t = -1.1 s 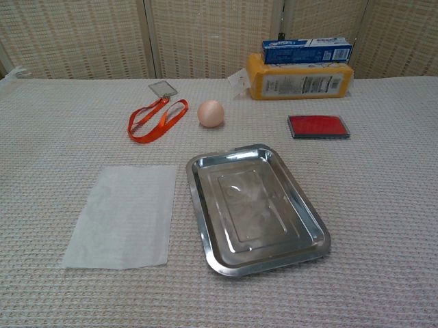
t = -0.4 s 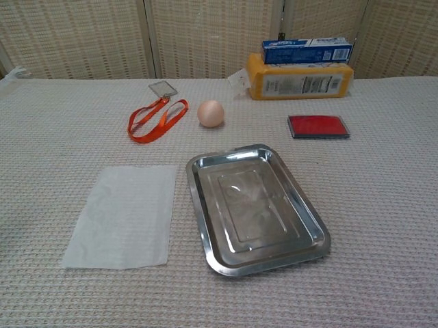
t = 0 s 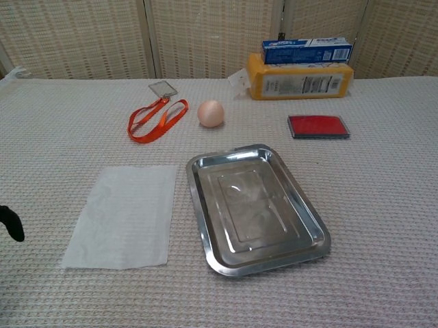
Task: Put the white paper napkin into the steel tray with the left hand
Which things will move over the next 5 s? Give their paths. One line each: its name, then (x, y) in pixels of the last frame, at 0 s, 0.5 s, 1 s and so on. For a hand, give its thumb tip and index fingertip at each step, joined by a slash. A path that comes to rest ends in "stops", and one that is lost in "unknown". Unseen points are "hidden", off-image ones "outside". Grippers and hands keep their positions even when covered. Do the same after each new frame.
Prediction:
white paper napkin: (127, 217) (127, 217) (127, 217) (127, 217) (128, 217) (130, 212) (124, 189) (129, 150) (159, 126) (195, 171) (233, 192)
left robot hand: (0, 290)/(21, 239) (39, 290)/(66, 247) (62, 279)/(86, 248) (75, 276)/(96, 247) (80, 261)/(100, 243) (88, 238)/(97, 237) (76, 191)/(86, 192) (83, 135)/(96, 138) (109, 106)/(121, 109) (148, 152)/(160, 152) (191, 181)/(201, 184)

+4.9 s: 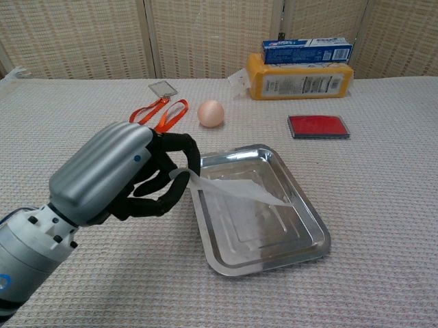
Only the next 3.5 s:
white paper napkin: (229, 189) (250, 207) (253, 203) (254, 202) (253, 208) stops
left robot hand: (185, 174)/(196, 176) (216, 213)/(224, 217) (231, 221)/(241, 216) (240, 234)/(268, 198) (247, 259)/(289, 180) (247, 273)/(292, 196) (186, 235)/(223, 167) outside

